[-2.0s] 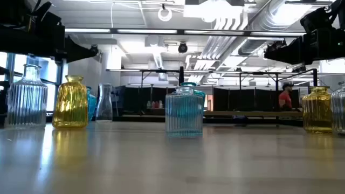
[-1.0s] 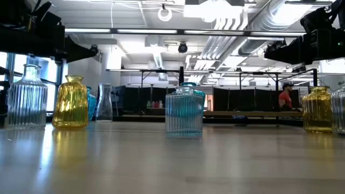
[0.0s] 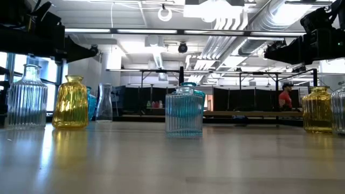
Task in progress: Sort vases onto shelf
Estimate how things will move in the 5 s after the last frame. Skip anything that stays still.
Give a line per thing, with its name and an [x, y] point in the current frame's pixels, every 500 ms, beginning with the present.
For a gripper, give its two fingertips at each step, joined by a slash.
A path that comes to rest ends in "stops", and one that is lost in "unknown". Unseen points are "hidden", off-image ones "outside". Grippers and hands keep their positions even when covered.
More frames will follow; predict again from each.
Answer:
robot's right gripper: [265, 57]/[265, 57] [265, 47]/[265, 48] [267, 27]/[267, 27] [258, 26]/[258, 26] [250, 24]/[250, 24] [237, 18]/[237, 18] [275, 18]/[275, 18] outside outside outside outside

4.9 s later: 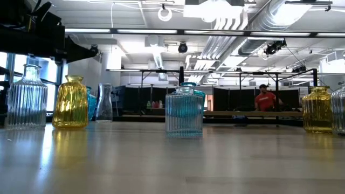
clear tapered glass vase: hidden hidden hidden hidden [268, 38] [264, 73] [271, 89] [272, 93] stops
robot's right gripper: outside outside outside outside [273, 14]/[273, 14] [266, 58]/[266, 58] [272, 79]/[272, 79] [272, 79]/[273, 79] [271, 79]/[277, 80] [266, 68]/[273, 70] [263, 50]/[264, 50]

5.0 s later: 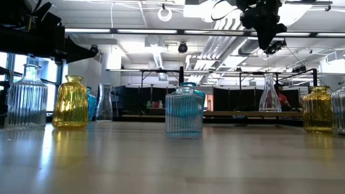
robot's right gripper: [263, 50]/[264, 50] [272, 68]/[272, 68] [238, 70]/[238, 70] [237, 68]/[237, 68] [241, 71]/[241, 71] [243, 73]/[243, 73] [243, 66]/[243, 67] [256, 81]/[256, 81] [267, 84]/[267, 84] [268, 84]/[268, 84] [264, 84]/[264, 84]

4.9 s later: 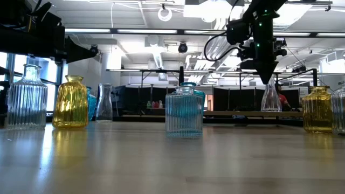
robot's right gripper: [266, 84]/[266, 84] [273, 84]/[273, 84] [273, 84]/[273, 84] [274, 82]/[274, 82] [271, 83]/[271, 83] [278, 81]/[278, 81] [276, 87]/[276, 87] stops

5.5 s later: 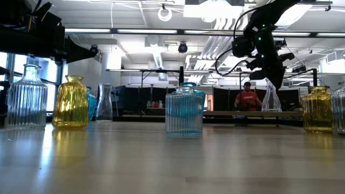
robot's right gripper: [279, 88]/[279, 88] [272, 90]/[272, 90] [269, 89]/[269, 89] [273, 89]/[273, 89] [273, 88]/[273, 88] [271, 88]/[271, 88] [271, 88]/[271, 88] [270, 82]/[270, 82] [225, 78]/[225, 78] [204, 60]/[204, 60] [199, 44]/[200, 47]

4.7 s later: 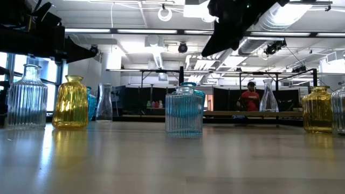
blue textured glass vase: [85, 105] [85, 105] [85, 105] [85, 105] [85, 105] [85, 105] [85, 105] [85, 105] [79, 103] [71, 93] [81, 70]
robot's left gripper: [95, 55]/[95, 55] [95, 55]/[95, 55] [95, 55]/[95, 55] [93, 45]/[93, 45] [95, 40]/[95, 40] [91, 48]/[91, 48] [88, 70]/[89, 70] [83, 83]/[85, 84] [81, 89]/[81, 90] [69, 77]/[69, 77] [85, 46]/[85, 46]
robot's right gripper: [203, 55]/[203, 55] [194, 38]/[196, 43] [183, 29]/[183, 29] [184, 38]/[184, 38] [184, 38]/[184, 38] [184, 38]/[184, 38] [185, 42]/[185, 42] [189, 51]/[189, 51] [191, 53]/[191, 53] [190, 52]/[190, 52] [191, 48]/[191, 48]

